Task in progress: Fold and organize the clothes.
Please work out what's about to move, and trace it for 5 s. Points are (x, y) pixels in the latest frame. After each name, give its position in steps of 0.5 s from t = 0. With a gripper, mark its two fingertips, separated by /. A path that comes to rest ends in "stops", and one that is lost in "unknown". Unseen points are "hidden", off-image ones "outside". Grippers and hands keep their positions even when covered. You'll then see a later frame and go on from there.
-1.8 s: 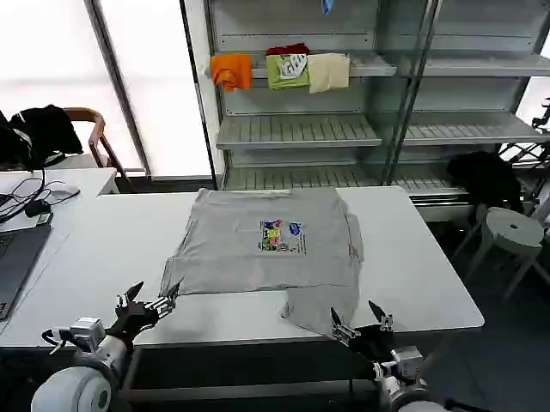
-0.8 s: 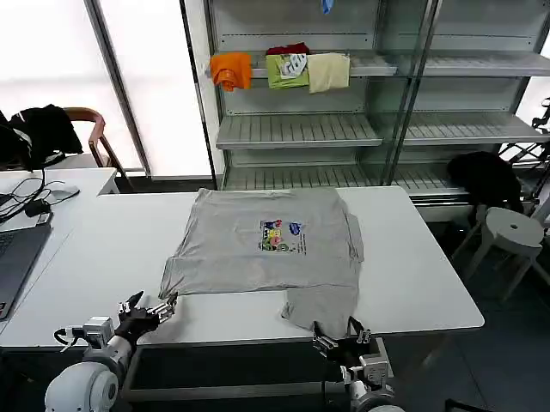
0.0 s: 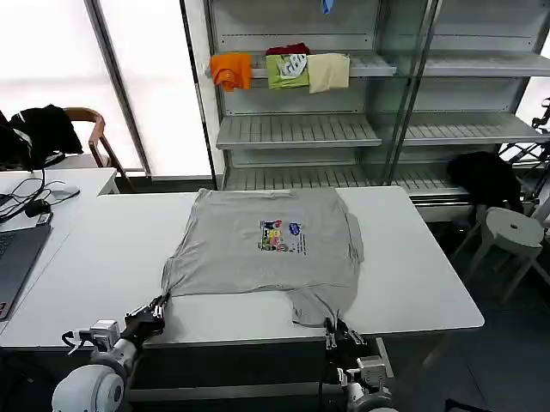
gray printed shirt: (270, 247) (270, 245) (270, 236) (270, 230) stops
robot's left gripper: (168, 289)/(168, 289) (167, 268)/(167, 268) (176, 243)/(176, 243) (180, 229)/(180, 229) (181, 224)/(182, 224) (171, 222)/(197, 220) (171, 229)/(197, 228) (168, 246)/(194, 246) (182, 249)/(182, 249) (185, 249)/(185, 249) (179, 253)/(179, 253)
robot's right gripper: (332, 311)/(332, 311) (342, 279)/(342, 279) (336, 238)/(336, 238) (326, 211)/(326, 211) (319, 205)/(320, 205) (310, 202)/(336, 198) (326, 205)/(353, 201) (346, 243)/(373, 239) (353, 251)/(353, 251) (353, 252)/(353, 252) (354, 259)/(354, 259)

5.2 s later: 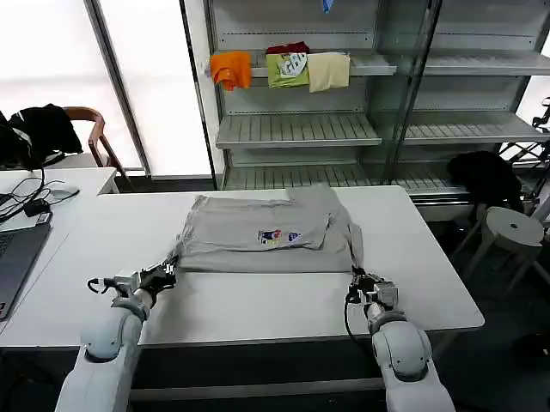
gray printed shirt: (270, 233) (260, 258) (253, 275) (253, 275) (253, 275) (253, 275) (253, 275) (252, 274) (250, 273) (249, 271) (246, 275)
robot's left gripper: (172, 260)/(172, 260) (152, 300)/(152, 300) (125, 313)/(158, 312) (114, 267)/(149, 267) (151, 223)/(180, 224) (161, 221)/(187, 222) (156, 224)/(182, 226) (170, 231)/(171, 231) (174, 234)/(174, 234) (169, 221)/(170, 221) (162, 223)/(162, 223)
robot's right gripper: (352, 264)/(352, 264) (350, 288)/(350, 288) (330, 308)/(360, 299) (335, 272)/(368, 262) (316, 212)/(343, 205) (299, 210)/(322, 205) (298, 209)/(320, 206) (306, 211)/(306, 211) (303, 213)/(303, 213) (299, 199)/(299, 199) (292, 209)/(292, 209)

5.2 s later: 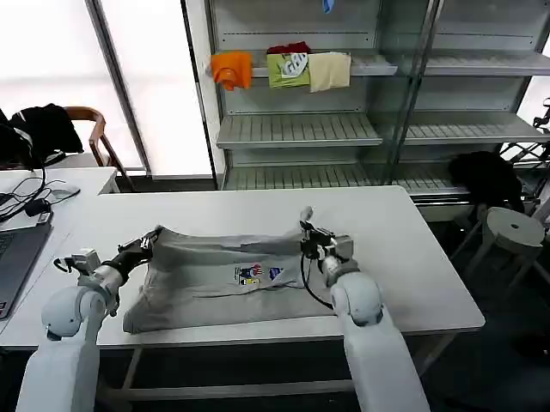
gray printed shirt: (245, 276) (243, 288) (243, 290) (243, 292) (243, 292) (227, 290) (201, 286) (175, 282) (142, 276) (164, 279) (179, 281)
robot's left gripper: (158, 230)/(159, 230) (157, 250)/(157, 250) (147, 265)/(171, 266) (138, 268)/(164, 270) (136, 279)/(160, 278) (151, 287)/(152, 287) (152, 283)/(152, 283) (90, 254)/(90, 254) (48, 222)/(48, 222) (168, 242)/(168, 242) (203, 256)/(232, 264)
robot's right gripper: (304, 221)/(304, 221) (317, 249)/(317, 249) (311, 270)/(339, 263) (343, 269)/(373, 263) (354, 236)/(386, 233) (357, 224)/(389, 223) (362, 223)/(394, 223) (361, 225)/(392, 224) (352, 229)/(383, 229) (358, 237)/(389, 236) (357, 238)/(387, 237)

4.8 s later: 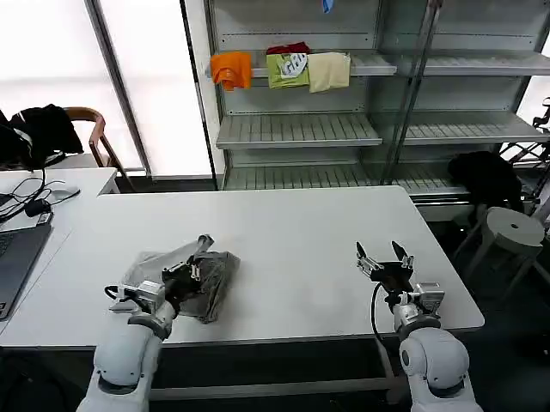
gray printed shirt: (179, 281) (181, 283) (181, 283) (181, 283) (181, 283) (181, 283) (181, 283) (170, 282) (76, 251) (79, 250) (142, 260)
robot's left gripper: (205, 253)/(205, 253) (216, 263)/(244, 271) (219, 261)/(249, 268) (138, 255)/(168, 255) (121, 267)/(150, 265) (141, 274)/(143, 274) (148, 277)/(148, 277) (132, 267)/(132, 267) (36, 215)/(37, 215) (79, 223)/(81, 224) (178, 247)/(179, 247)
robot's right gripper: (359, 237)/(389, 236) (354, 239)/(385, 237) (355, 240)/(386, 238) (350, 239)/(381, 237) (346, 240)/(376, 238) (347, 241)/(377, 239) (350, 240)/(380, 238) (349, 239)/(380, 236) (345, 240)/(376, 238) (355, 249)/(385, 248) (364, 248)/(395, 247)

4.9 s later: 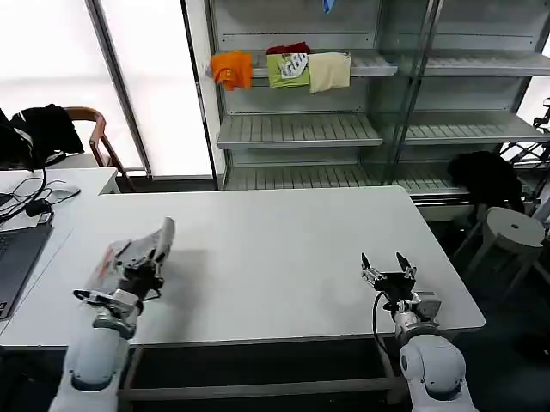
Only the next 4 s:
gray printed shirt: (129, 260) (196, 259) (225, 260) (228, 261) (232, 262) (238, 263) (264, 260) (280, 258) (283, 257)
robot's left gripper: (163, 246)/(164, 246) (227, 239)/(254, 250) (259, 236)/(287, 247) (217, 216)/(248, 223) (173, 229)/(203, 231) (153, 235)/(183, 235) (149, 236)/(179, 235) (154, 237)/(184, 237) (156, 240)/(186, 241)
robot's right gripper: (364, 248)/(394, 247) (362, 246)/(391, 245) (334, 241)/(362, 239) (275, 242)/(300, 243) (273, 258)/(273, 258) (279, 261)/(279, 261) (301, 252)/(301, 252) (314, 247)/(339, 250) (352, 257)/(382, 255)

